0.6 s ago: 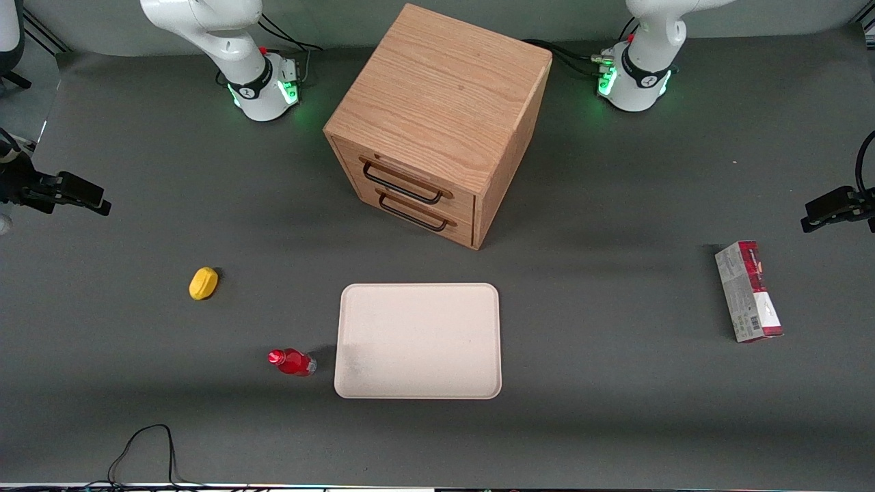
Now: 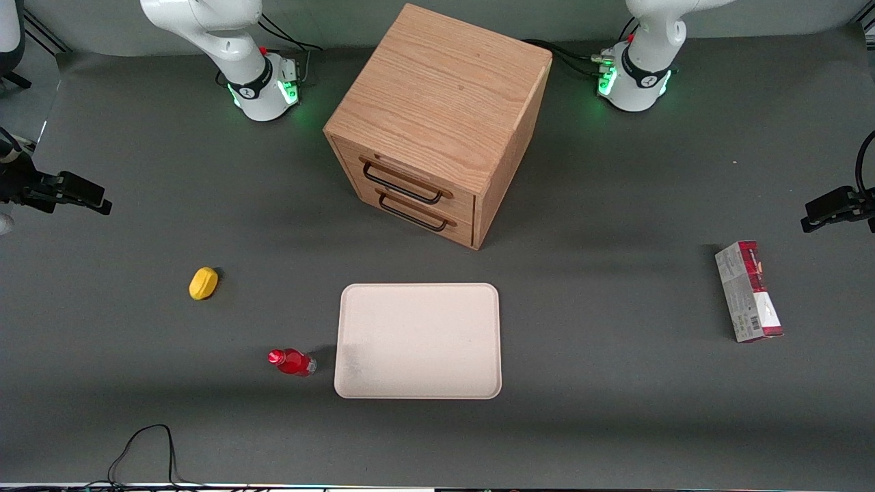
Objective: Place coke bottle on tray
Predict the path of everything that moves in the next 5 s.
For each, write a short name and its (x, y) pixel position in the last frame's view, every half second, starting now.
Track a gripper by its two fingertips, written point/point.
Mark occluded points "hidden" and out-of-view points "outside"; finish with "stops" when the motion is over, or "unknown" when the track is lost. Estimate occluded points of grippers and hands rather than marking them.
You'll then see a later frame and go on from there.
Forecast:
red coke bottle: (293, 362) (293, 362) (293, 362) (293, 362) (293, 362) (293, 362) (293, 362) (293, 362) (293, 362) (274, 341) (254, 318)
gripper: (57, 209)/(109, 211) (80, 250)/(135, 247) (165, 310)/(219, 301) (201, 328)/(252, 319) (231, 351)/(278, 343) (250, 362)/(294, 354) (259, 365)/(301, 358) (265, 362)/(301, 355) (276, 360)/(291, 358) (263, 351)/(278, 348) (207, 312)/(226, 309)

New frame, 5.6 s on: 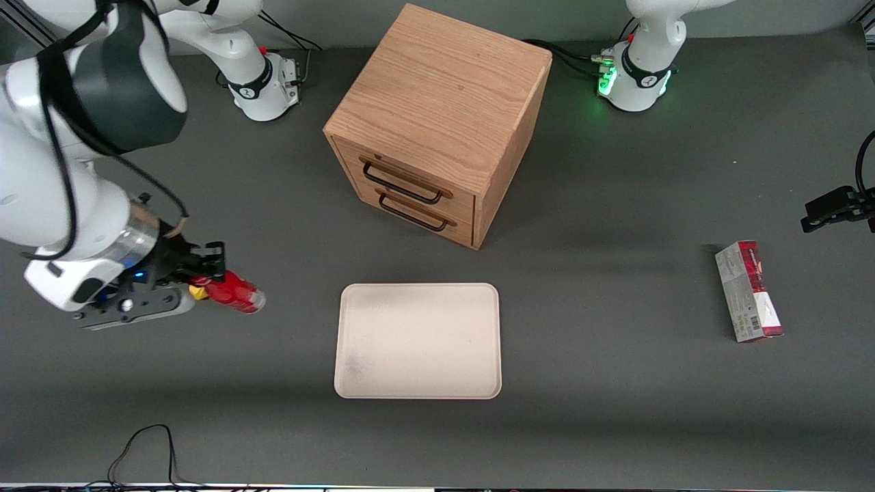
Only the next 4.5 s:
red coke bottle: (231, 291) (290, 290) (330, 326) (349, 353) stops
gripper: (202, 282)/(222, 278) (272, 270)/(291, 264) (313, 323)/(330, 318) (335, 348)/(351, 343) (340, 352)/(355, 347) (326, 355)/(366, 344) (290, 314)/(338, 307) (222, 261)/(277, 257) (124, 237)/(176, 238) (62, 221)/(114, 222)

